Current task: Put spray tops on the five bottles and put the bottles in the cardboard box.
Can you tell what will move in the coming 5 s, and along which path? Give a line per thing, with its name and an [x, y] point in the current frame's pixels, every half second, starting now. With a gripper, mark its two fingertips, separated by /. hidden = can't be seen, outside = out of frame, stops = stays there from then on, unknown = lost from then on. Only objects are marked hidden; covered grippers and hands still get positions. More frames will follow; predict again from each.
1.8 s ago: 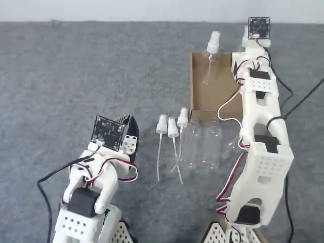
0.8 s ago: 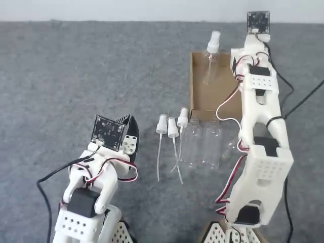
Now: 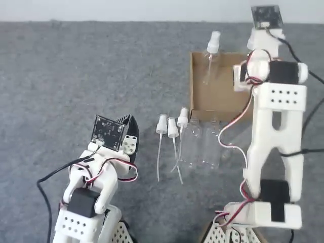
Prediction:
clear plastic bottle: [238, 141] [238, 141] [241, 142] hidden hidden hidden hidden hidden hidden hidden [303, 170]
right gripper: [243, 73]/[267, 73] [236, 121]/[260, 123] [239, 132]/[259, 139] [262, 144]/[280, 153] [291, 155]/[307, 165] [302, 163]/[316, 166] [304, 169]/[315, 157] [305, 170]/[314, 157] [305, 170]/[315, 156] [300, 166]/[316, 163] [302, 172]/[317, 177]

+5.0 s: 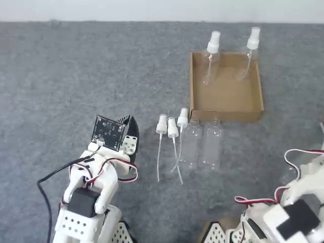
clear plastic bottle: [303, 170] hidden [292, 146] hidden [296, 165] [296, 165] [301, 159] hidden hidden hidden hidden
white spray top with tube: [160, 141] [160, 141] [160, 141] [160, 141] [160, 141] [160, 141] [160, 141] [160, 141] [160, 141] [158, 141] [152, 140]
left gripper: [130, 115]/[133, 116] [130, 115]/[133, 116] [130, 115]/[133, 116] [130, 115]/[133, 116] [130, 115]/[133, 116] [130, 115]/[133, 116] [130, 115]/[133, 116] [130, 115]/[133, 116] [137, 114]/[145, 116] [152, 120]/[164, 123] [152, 122]/[162, 125]
right gripper: [302, 172]/[317, 177] [282, 158]/[300, 160] [283, 141]/[301, 138] [290, 156]/[305, 147] [302, 171]/[311, 156] [303, 171]/[309, 155] [301, 168]/[305, 151] [288, 162]/[302, 153] [285, 153]/[301, 152] stops

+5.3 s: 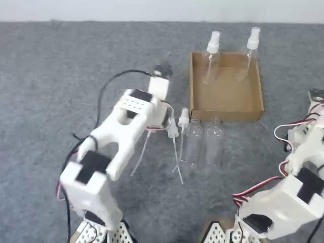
clear plastic bottle: hidden hidden hidden hidden hidden hidden [166, 127] [149, 135] [144, 137] [145, 138] [147, 136]
white spray top with tube: [147, 139] [119, 144] [119, 149] [119, 152] [119, 152] [105, 127] [87, 99] [89, 76] [115, 79] [108, 72] [118, 85]
left gripper: [149, 121]/[158, 125] [117, 124]/[127, 126] [117, 128]/[127, 130] [117, 131]/[128, 133] [117, 131]/[128, 133] [104, 93]/[115, 93] [75, 73]/[89, 71] [70, 48]/[86, 46] [98, 46]/[113, 43] [87, 40]/[104, 37] [101, 56]/[117, 54]
right gripper: [285, 150]/[300, 150] [282, 150]/[297, 149] [287, 150]/[302, 147] [288, 151]/[302, 147] [290, 145]/[305, 143] [231, 115]/[250, 111] [167, 130]/[185, 118] [135, 140]/[156, 124] [129, 140]/[152, 125] [131, 142]/[152, 127] [133, 140]/[154, 124]

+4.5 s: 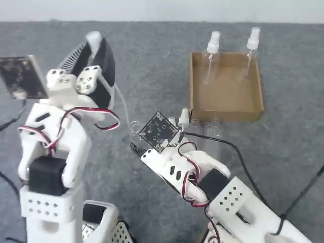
clear plastic bottle: [145, 138] [147, 136] [148, 134] [150, 133] [151, 133] [151, 133] [151, 133] [151, 116] [150, 88] [155, 94] [190, 94]
white spray top with tube: [108, 72] [118, 85] [128, 99] [142, 111] [143, 117] [144, 119] [145, 120] [146, 102] [147, 71] [151, 78] [190, 79]
left gripper: [87, 40]/[104, 37] [101, 56]/[117, 54] [115, 72]/[130, 71] [133, 89]/[147, 90] [129, 93]/[147, 96] [123, 91]/[141, 93] [116, 89]/[135, 91] [119, 97]/[142, 102] [127, 111]/[158, 122] [131, 112]/[162, 126] [130, 111]/[164, 125]
right gripper: [131, 142]/[152, 127] [133, 140]/[154, 124] [135, 138]/[156, 121] [137, 138]/[157, 120] [138, 135]/[156, 116] [137, 133]/[156, 116] [136, 132]/[156, 116] [136, 115]/[158, 102] [137, 88]/[160, 78] [137, 94]/[163, 83] [172, 89]/[200, 79]

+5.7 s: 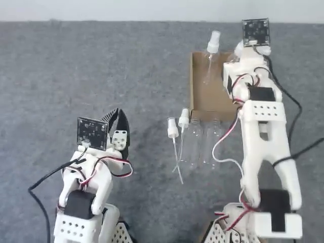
clear plastic bottle: [236, 72] [245, 79] [246, 82] [246, 82] hidden hidden hidden hidden hidden [247, 83] [247, 83]
white spray top with tube: [238, 59] [249, 63] [250, 68] [250, 68] hidden hidden hidden hidden [251, 69] stops
right gripper: [223, 72]/[246, 69] [233, 79]/[254, 79] [236, 82]/[255, 83] [236, 83]/[256, 83] [236, 84]/[261, 84] [239, 77]/[266, 77] [241, 75]/[270, 75] [232, 95]/[260, 93] [215, 127]/[240, 124] [208, 148]/[231, 145] [232, 155]/[253, 155]

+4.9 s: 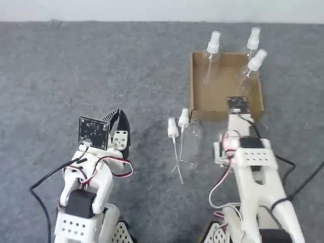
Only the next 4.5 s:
left gripper: [119, 109]/[122, 110] [119, 109]/[122, 110] [118, 113]/[121, 114] [118, 117]/[121, 118] [121, 125]/[124, 125] [121, 126]/[124, 126] [121, 127]/[125, 127] stops
right gripper: [220, 153]/[242, 153] [277, 162]/[299, 164] [277, 157]/[299, 158] [277, 151]/[299, 153] [248, 159]/[264, 159] [246, 163]/[258, 163] [245, 166]/[252, 165] [245, 166]/[252, 165] [248, 165]/[255, 164] [252, 163]/[259, 162]

